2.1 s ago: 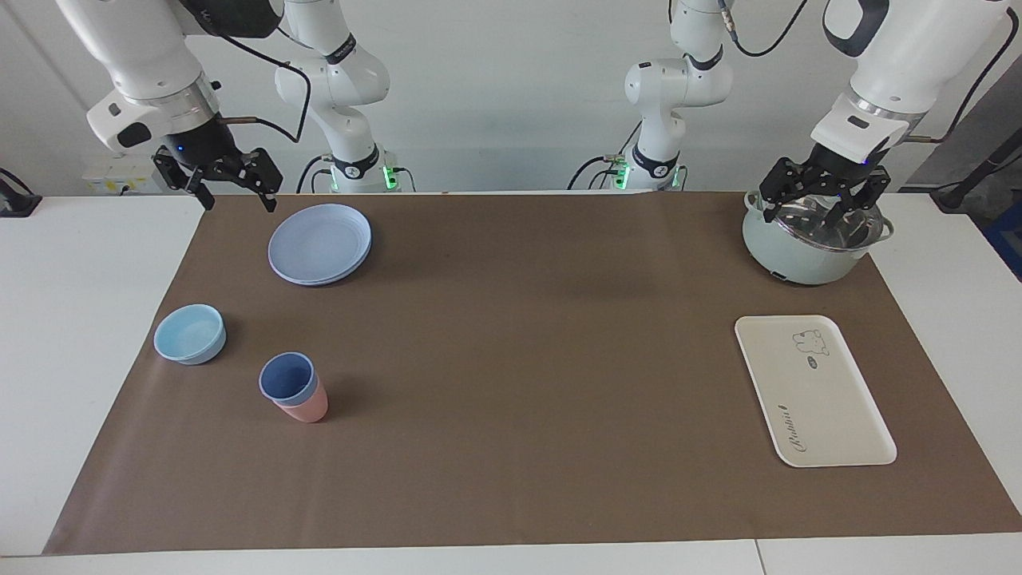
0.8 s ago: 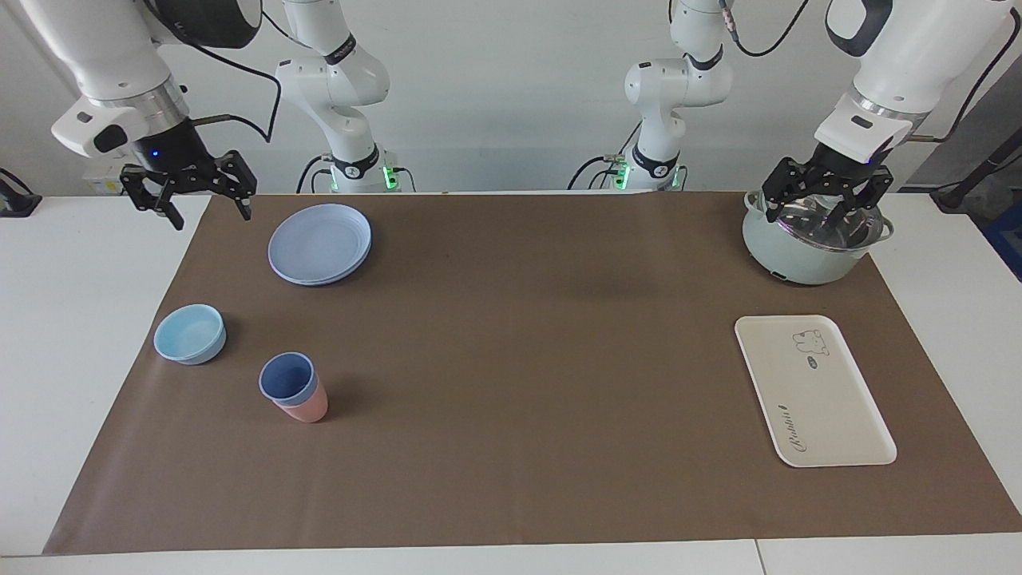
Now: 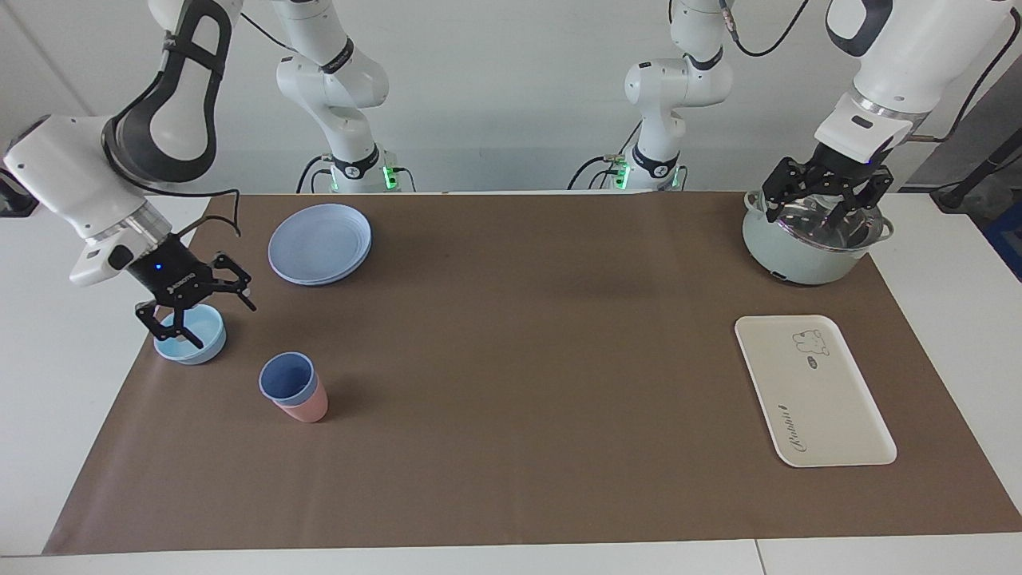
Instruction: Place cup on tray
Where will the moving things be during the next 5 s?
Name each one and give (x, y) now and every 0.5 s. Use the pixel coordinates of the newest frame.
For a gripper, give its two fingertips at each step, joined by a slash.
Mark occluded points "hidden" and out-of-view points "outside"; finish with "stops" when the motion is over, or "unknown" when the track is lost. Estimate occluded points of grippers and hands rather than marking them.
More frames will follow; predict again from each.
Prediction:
robot's right gripper: (204, 351)/(252, 316) (225, 377)/(266, 339) (247, 395)/(281, 355) (265, 406)/(299, 365) (274, 410)/(309, 369) (274, 415)/(309, 374) (284, 417)/(318, 376) (291, 418)/(325, 376) (293, 419)/(327, 378) (303, 420)/(333, 384) (291, 421)/(324, 385)

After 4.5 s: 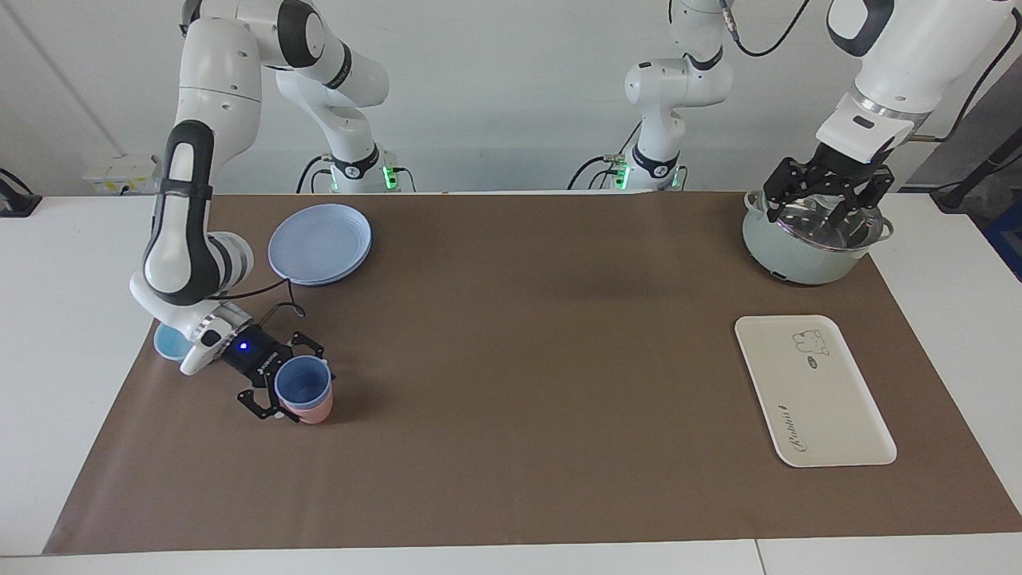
blue cup: (303, 385) (295, 384) (302, 379) (337, 369) (428, 347) (464, 333) (494, 320) (500, 318) (498, 318) (501, 318) (513, 321)
pink cup: (307, 395) (300, 392) (306, 383) (336, 366) (422, 342) (456, 329) (484, 316) stops
robot's left gripper: (775, 218)/(832, 222) (775, 218)/(832, 222) (775, 218)/(833, 222) (764, 227)/(819, 234) (699, 293)/(739, 292) (616, 351)/(649, 346) (539, 356)/(568, 352) (528, 345)/(553, 341) (506, 327)/(528, 325) (511, 320)/(514, 320) (526, 324)/(530, 324)
robot's right gripper: (303, 420)/(333, 384) (292, 421)/(324, 385) (308, 398)/(348, 364) (349, 383)/(394, 356) (402, 360)/(449, 342) (440, 343)/(483, 329) (460, 329)/(502, 318) stops

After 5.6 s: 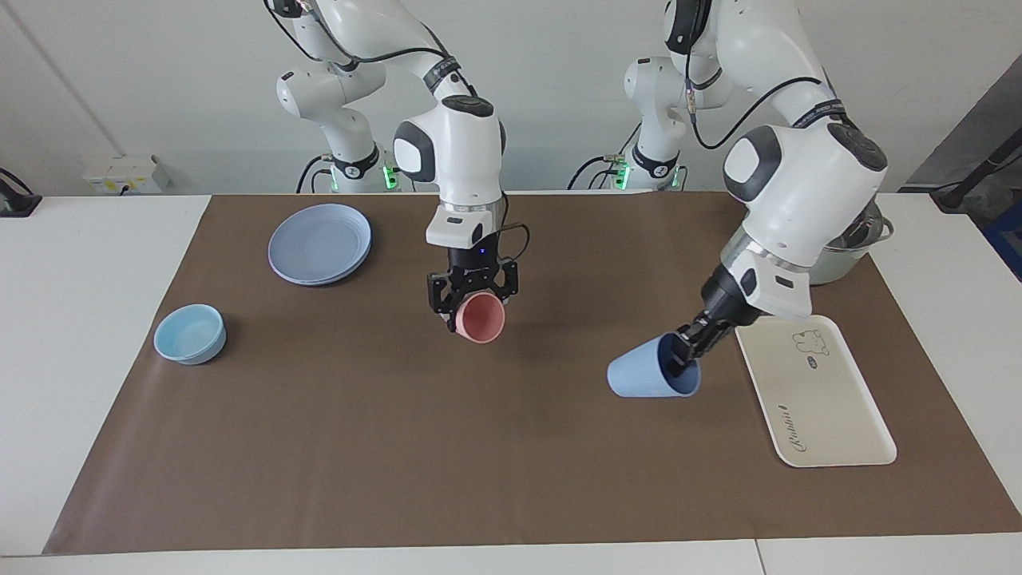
blue cup: (653, 369) (809, 386) (854, 373) (846, 369) stops
pink cup: (477, 316) (412, 346) (350, 363) (318, 378) (295, 392) (297, 388) stops
robot's left gripper: (674, 371)/(676, 370) (838, 391)/(841, 390) (880, 372)/(883, 371) (861, 374)/(866, 373) (874, 362)/(916, 358) (804, 320)/(857, 316) (780, 243)/(836, 240) (776, 216)/(830, 212) (779, 218)/(833, 215) (784, 222)/(838, 218) (787, 224)/(842, 221)
robot's right gripper: (454, 331)/(496, 320) (389, 364)/(436, 348) (326, 390)/(372, 362) (314, 415)/(355, 384) (286, 417)/(320, 383) (291, 413)/(324, 380) (296, 415)/(329, 382) (294, 415)/(331, 378) (288, 413)/(327, 375) (276, 395)/(317, 355) (276, 373)/(325, 339)

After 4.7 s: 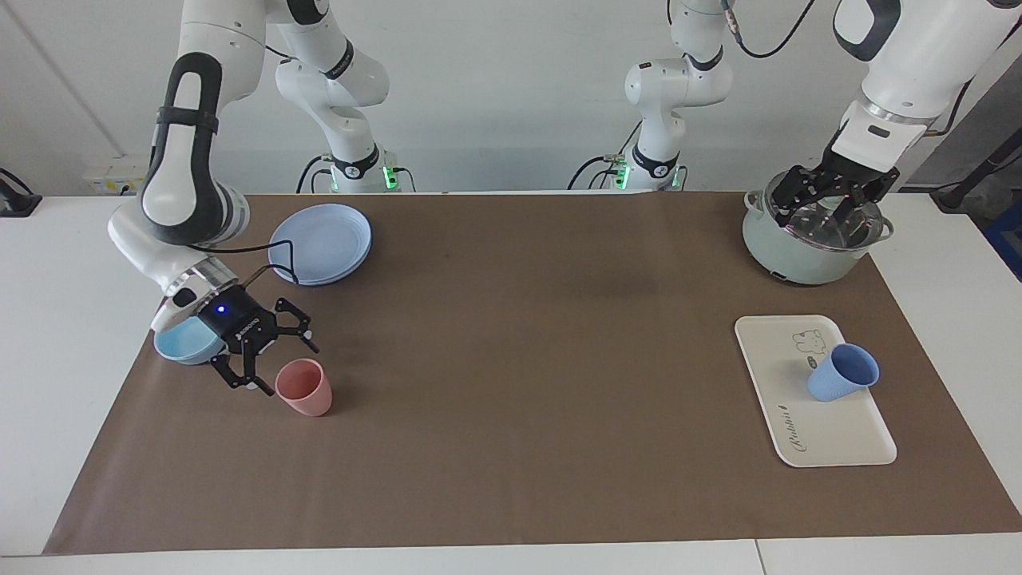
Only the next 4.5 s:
robot's right gripper: (279, 386)/(324, 349) (273, 364)/(325, 333) (243, 323)/(300, 307) (204, 251)/(262, 250) (195, 216)/(252, 218) (206, 210)/(262, 213) (210, 199)/(268, 202) stops

